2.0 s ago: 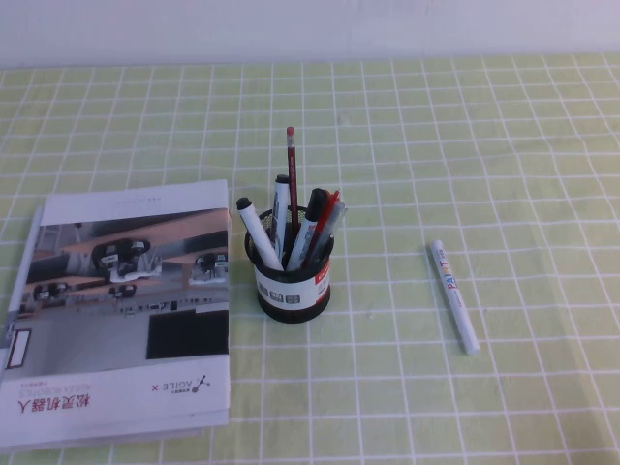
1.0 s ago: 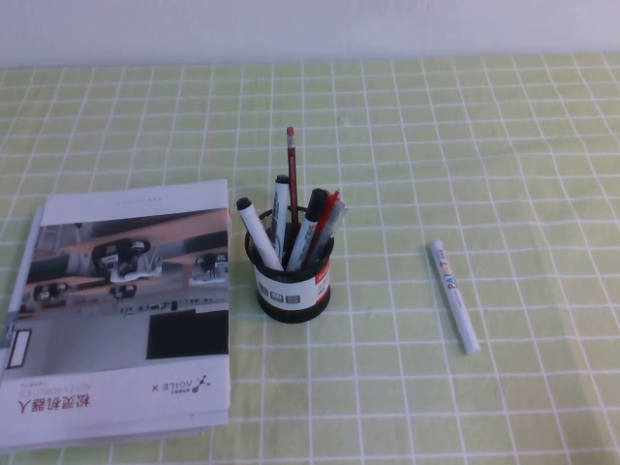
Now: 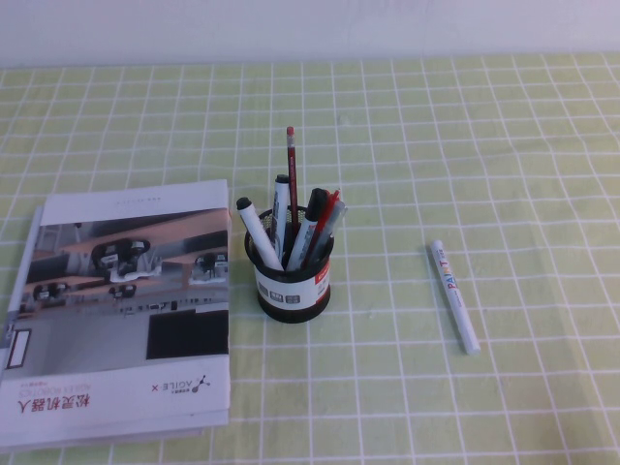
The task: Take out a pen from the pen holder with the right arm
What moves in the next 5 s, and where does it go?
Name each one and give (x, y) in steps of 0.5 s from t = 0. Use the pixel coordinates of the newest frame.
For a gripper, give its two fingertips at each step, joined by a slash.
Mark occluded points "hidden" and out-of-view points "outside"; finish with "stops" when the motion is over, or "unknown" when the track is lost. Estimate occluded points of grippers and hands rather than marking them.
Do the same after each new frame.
black robot gripper: outside outside outside outside (407, 246)/(420, 239) (355, 227)/(389, 214) (334, 222)/(375, 207) (325, 217)/(365, 203) (319, 211)/(357, 197) (318, 210)/(349, 197) (318, 210)/(343, 199)

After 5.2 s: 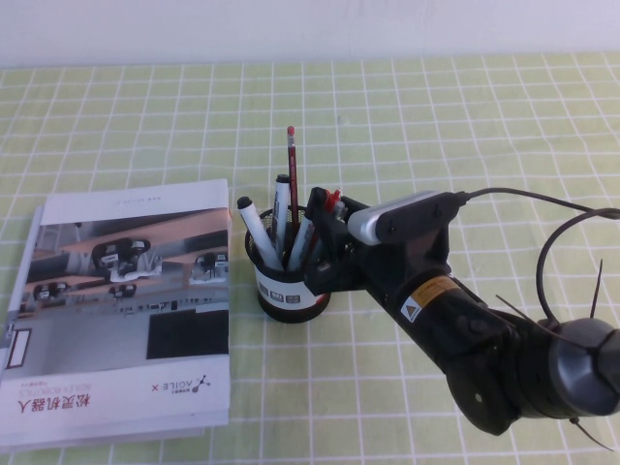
gray pen: (317, 251) (316, 251) (319, 228) (323, 206) (400, 179) (494, 152) (463, 180) (399, 222) (416, 256) (432, 290) (439, 310)
black robot gripper: (319, 211)/(343, 201) (318, 211)/(340, 202) (323, 182)/(344, 174) (327, 152)/(347, 145) (397, 122)/(416, 116) (484, 92)/(501, 86) (451, 119)/(469, 113) (389, 161)/(407, 153) (403, 199)/(420, 193) (417, 237)/(434, 232) (438, 259)/(457, 254)

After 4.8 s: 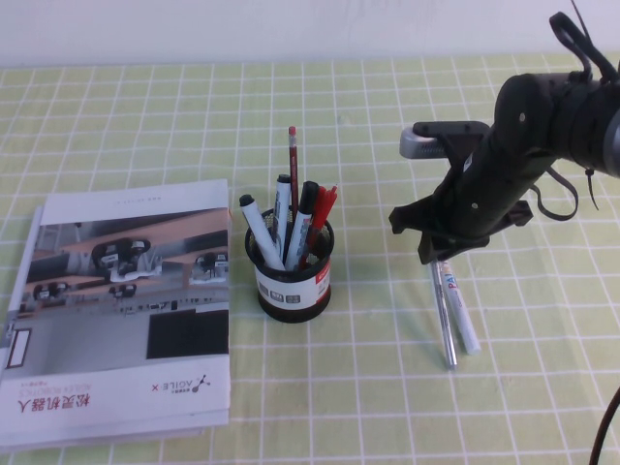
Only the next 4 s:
gray pen: (442, 311) (434, 309) (427, 307) (421, 306) stops
black robot gripper: (425, 260)/(442, 256) (458, 257)/(479, 251) (490, 254)/(517, 246) (516, 252)/(547, 242) outside outside outside outside outside

